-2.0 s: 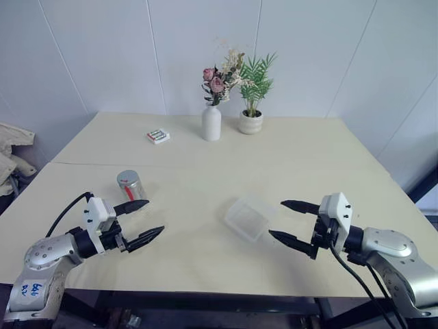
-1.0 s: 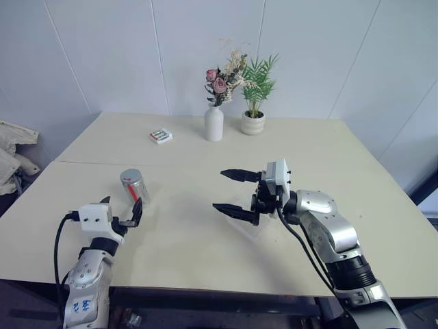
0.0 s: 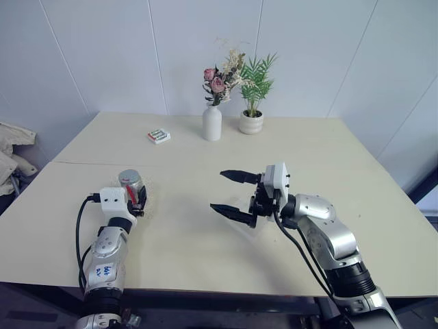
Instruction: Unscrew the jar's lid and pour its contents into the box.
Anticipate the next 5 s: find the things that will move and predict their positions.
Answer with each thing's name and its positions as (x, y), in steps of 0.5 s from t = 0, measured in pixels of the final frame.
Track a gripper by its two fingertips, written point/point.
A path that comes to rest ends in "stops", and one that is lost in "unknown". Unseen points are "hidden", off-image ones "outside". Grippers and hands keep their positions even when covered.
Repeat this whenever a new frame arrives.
silver jar with red stripe: (133, 191) (153, 183) (171, 190) (189, 197) (203, 204) (207, 210) (214, 218) (212, 220) stops
round grey lid with red mark: (129, 178) (149, 170) (168, 176) (186, 182) (200, 188) (205, 194) (212, 202) stops
left gripper: (121, 186)/(144, 185) (141, 180)/(162, 180) (160, 184)/(179, 190) (179, 189)/(195, 201) (194, 193)/(207, 210) (199, 199)/(213, 214) (207, 204)/(220, 221) (208, 206)/(219, 224) (210, 208)/(217, 226) stops
right gripper: (220, 173)/(209, 205) (222, 172)/(211, 202) (214, 172)/(200, 200) (205, 173)/(189, 199) (198, 173)/(179, 198) (199, 180)/(187, 203) (201, 189)/(196, 210) (201, 187)/(201, 213) (202, 186)/(205, 216) (196, 183)/(199, 216) (190, 186)/(190, 218)

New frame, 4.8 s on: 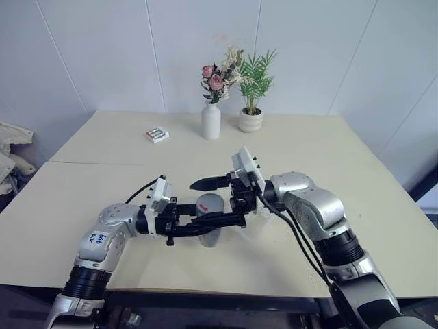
right gripper: (189, 187)/(190, 221) (192, 184)/(189, 214) (217, 178)/(213, 204) (243, 171)/(236, 193) (222, 172)/(214, 196) (201, 177)/(192, 203) (197, 182)/(187, 210) (206, 182)/(197, 210) (220, 179)/(211, 205) (242, 173)/(230, 194) (240, 179)/(232, 201)

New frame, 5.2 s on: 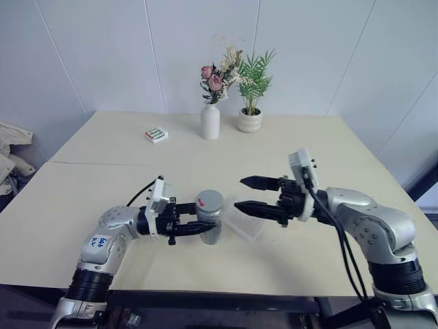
silver jar with red stripe: (210, 221) (210, 221) (211, 221) (211, 221) (211, 220) (211, 220) (207, 219) (205, 214) (205, 201) (209, 180) (217, 167)
round grey lid with red mark: (209, 201) (209, 201) (210, 201) (211, 201) (220, 190) (241, 162) (297, 186) (308, 208) (307, 211) (310, 212) (312, 213)
left gripper: (210, 206)/(217, 225) (210, 206)/(216, 225) (211, 206)/(217, 224) (211, 206)/(218, 224) (211, 206)/(218, 224) (211, 207)/(218, 225) (207, 208)/(214, 224) (204, 203)/(211, 219) (205, 191)/(212, 207) (208, 171)/(215, 186) (216, 158)/(224, 173)
right gripper: (240, 181)/(233, 204) (215, 185)/(209, 212) (206, 188)/(201, 214) (203, 189)/(199, 211) (211, 179)/(207, 197) (235, 152)/(227, 166) (296, 178)/(283, 185) (308, 198)/(294, 203) (317, 189)/(297, 201) (323, 188)/(309, 216) (322, 190)/(306, 218)

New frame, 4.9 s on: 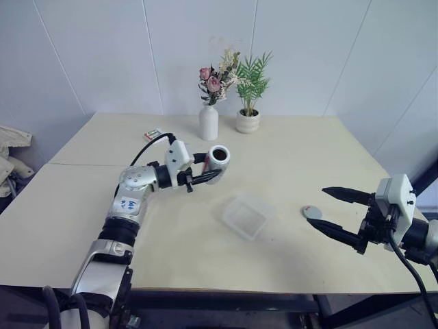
silver jar with red stripe: (216, 164) (224, 176) (244, 149) (273, 156) (260, 145) (190, 149) (125, 175) (115, 179) (119, 183) stops
small brown pellet: hidden hidden hidden (261, 221) (240, 220) (229, 219) stops
left gripper: (214, 156)/(222, 171) (225, 167)/(231, 182) (247, 141)/(254, 146) (276, 153)/(283, 159) (262, 140)/(269, 142) (187, 145)/(199, 147) (116, 172)/(133, 171) (101, 178)/(122, 174) (98, 181)/(126, 179) (103, 186)/(132, 192) (117, 197)/(140, 219)
right gripper: (322, 189)/(306, 219) (322, 191)/(305, 217) (314, 193)/(297, 217) (305, 190)/(286, 211) (302, 187)/(283, 208) (284, 177)/(270, 203) (257, 171)/(248, 203) (254, 173)/(246, 205) (253, 173)/(245, 204) (256, 174)/(248, 205) (266, 180)/(260, 212)

